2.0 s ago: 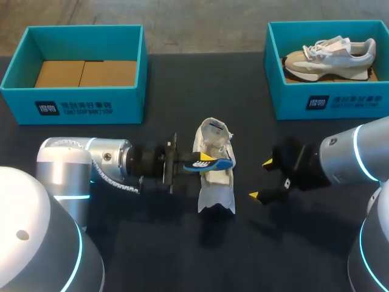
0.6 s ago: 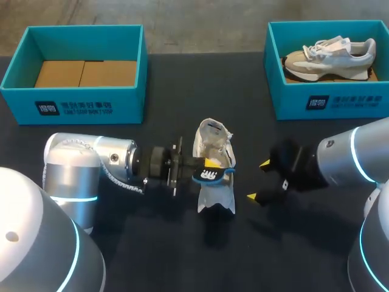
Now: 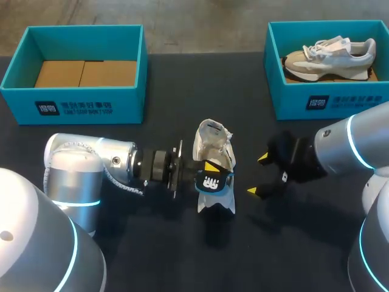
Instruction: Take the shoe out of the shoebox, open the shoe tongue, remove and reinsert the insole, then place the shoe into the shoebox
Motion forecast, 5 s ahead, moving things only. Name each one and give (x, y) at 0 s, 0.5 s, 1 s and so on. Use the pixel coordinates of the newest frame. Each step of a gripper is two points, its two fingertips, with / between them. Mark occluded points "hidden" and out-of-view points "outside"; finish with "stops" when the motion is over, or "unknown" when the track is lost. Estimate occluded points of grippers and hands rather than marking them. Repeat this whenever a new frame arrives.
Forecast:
black and blue insole: (214, 176) (216, 173) (217, 172) (218, 171) (218, 169) (218, 167) (218, 173) (217, 167) (216, 164) stops
robot's left gripper: (219, 173)/(218, 175) (219, 171)/(219, 173) (219, 163)/(219, 177) (220, 165)/(220, 174) (218, 170)/(218, 172) (219, 170)/(218, 173) (221, 163)/(221, 175) (219, 171)/(219, 173) (221, 167)/(220, 169) (221, 160)/(221, 175) (218, 172)/(218, 174)
robot's right gripper: (251, 192)/(260, 165) (252, 193)/(262, 166) (252, 193)/(261, 166) (252, 189)/(262, 162) (255, 186)/(263, 158) (254, 181)/(258, 153) stops

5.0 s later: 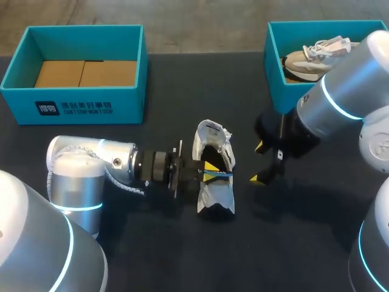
robot's left gripper: (218, 172)/(218, 174) (217, 171)/(217, 173) (219, 160)/(218, 177) (218, 173)/(217, 177) (217, 173)/(216, 174) (222, 161)/(219, 178) (219, 172)/(219, 175) (219, 177)/(219, 178) (220, 169)/(218, 178) (220, 161)/(215, 183) (217, 175)/(217, 177)
robot's right gripper: (255, 181)/(259, 154) (254, 182)/(258, 156) (253, 181)/(257, 155) (253, 181)/(257, 155) (256, 182)/(260, 155) (256, 181)/(260, 155) (256, 180)/(260, 153) (253, 176)/(255, 149) (247, 173)/(249, 146) (247, 174)/(250, 147) (248, 182)/(252, 153)

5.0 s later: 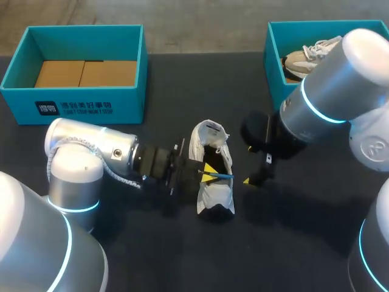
robot's left gripper: (217, 175)/(217, 177) (217, 176)/(217, 177) (222, 162)/(218, 181) (219, 176)/(218, 178) (220, 168)/(218, 177) (221, 147)/(215, 181) (220, 141)/(212, 176) (206, 145)/(199, 160) (202, 149)/(202, 149) (203, 148)/(203, 148) (203, 153)/(202, 154)
robot's right gripper: (248, 182)/(252, 153) (251, 184)/(255, 154) (251, 183)/(255, 153) (251, 183)/(255, 154) (250, 183)/(253, 154) (248, 181)/(252, 151) (252, 177)/(256, 147) (255, 179)/(258, 149) stops

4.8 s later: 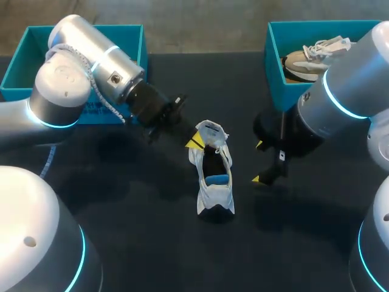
robot's left gripper: (203, 148)/(203, 148) (206, 152)/(206, 153) (210, 146)/(210, 146) (213, 152)/(212, 152) (214, 163)/(210, 163) (215, 173)/(213, 173) (216, 185)/(216, 185) (216, 183)/(215, 183) (216, 195)/(216, 195) (222, 190)/(222, 190) (219, 196)/(219, 196)
robot's right gripper: (257, 181)/(260, 151) (266, 174)/(268, 145) (290, 153)/(292, 123) (318, 137)/(321, 105) (334, 133)/(337, 99) stops

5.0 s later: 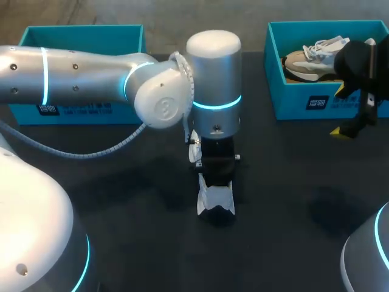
robot's left gripper: (219, 196)/(219, 196) (219, 201)/(218, 201) (213, 195)/(213, 195) (212, 185)/(212, 185) (216, 191)/(215, 191) (217, 190)/(217, 190) (212, 166)/(212, 166) (210, 161)/(210, 161) (222, 163)/(204, 164) (228, 163)/(195, 164) (228, 151)/(195, 152)

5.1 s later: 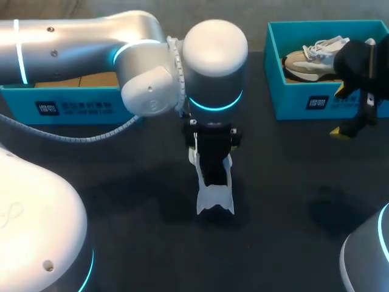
robot's left gripper: (228, 147)/(195, 148) (223, 127)/(190, 128) (215, 104)/(184, 105) (213, 103)/(201, 103) (220, 124)/(209, 124) (220, 140)/(208, 141) (219, 139)/(207, 139) (222, 149)/(209, 148) (215, 145)/(203, 145) (216, 154)/(203, 154) (214, 146)/(201, 146)

